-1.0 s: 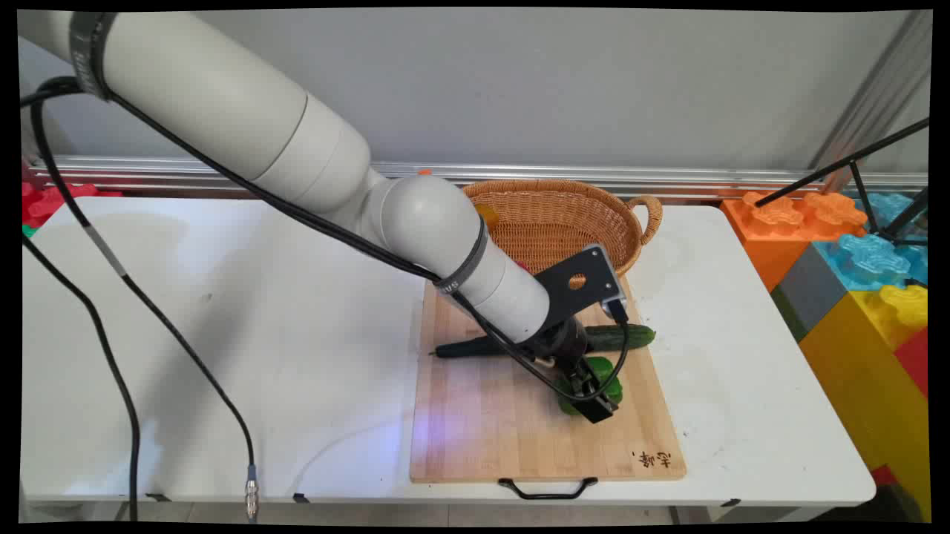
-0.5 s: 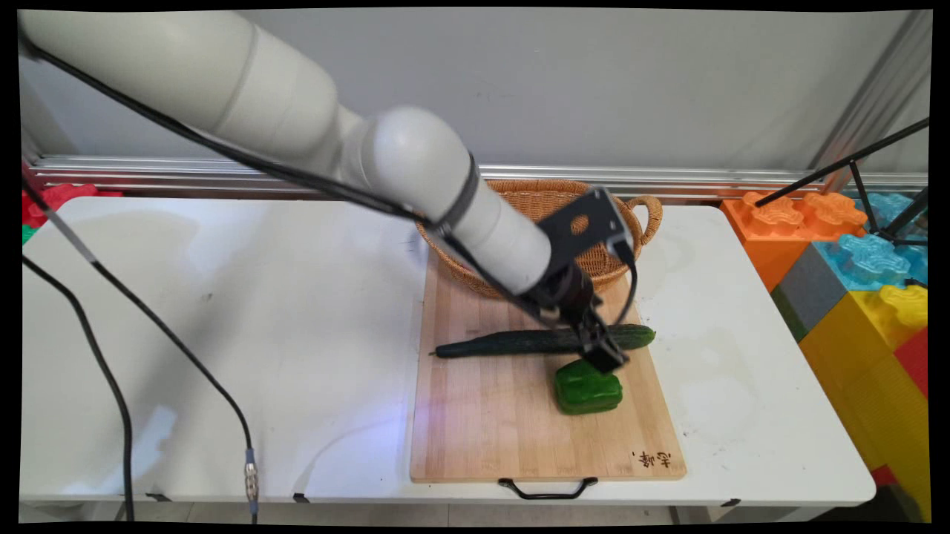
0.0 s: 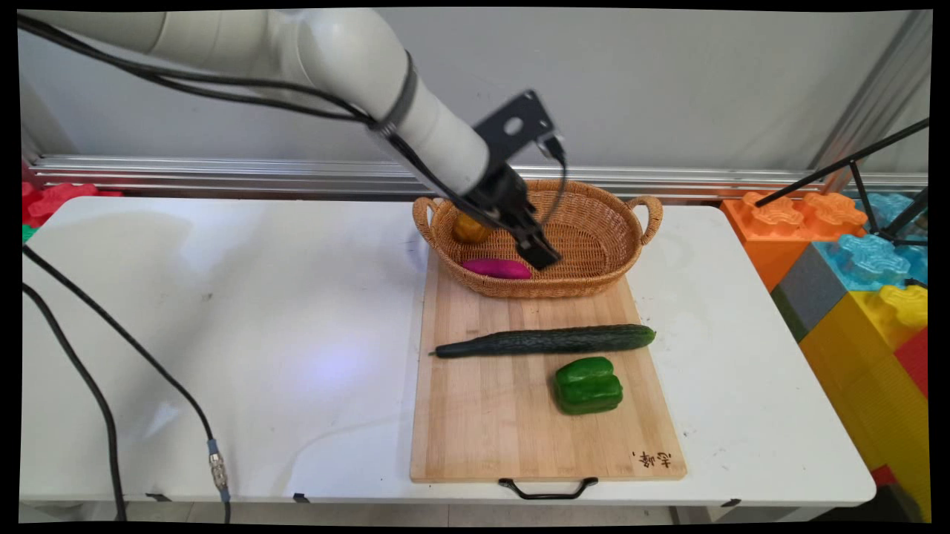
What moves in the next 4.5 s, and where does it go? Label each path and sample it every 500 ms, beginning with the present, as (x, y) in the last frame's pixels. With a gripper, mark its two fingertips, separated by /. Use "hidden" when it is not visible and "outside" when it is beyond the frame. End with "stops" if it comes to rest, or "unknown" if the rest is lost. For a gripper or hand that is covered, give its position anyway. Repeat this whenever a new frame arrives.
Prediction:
yellow bell pepper: (477, 224) (477, 224) (477, 224) (479, 223) (486, 220) (498, 220) (517, 234) (503, 298) (488, 357) (482, 389)
black robot gripper: (548, 267)/(533, 217) (508, 241)/(496, 202) (489, 238)/(480, 203) (485, 242)/(478, 210) (487, 238)/(482, 208) (498, 240)/(492, 207) (513, 257)/(505, 218) (495, 322)/(491, 279) (479, 380)/(478, 337) (472, 409)/(473, 368)

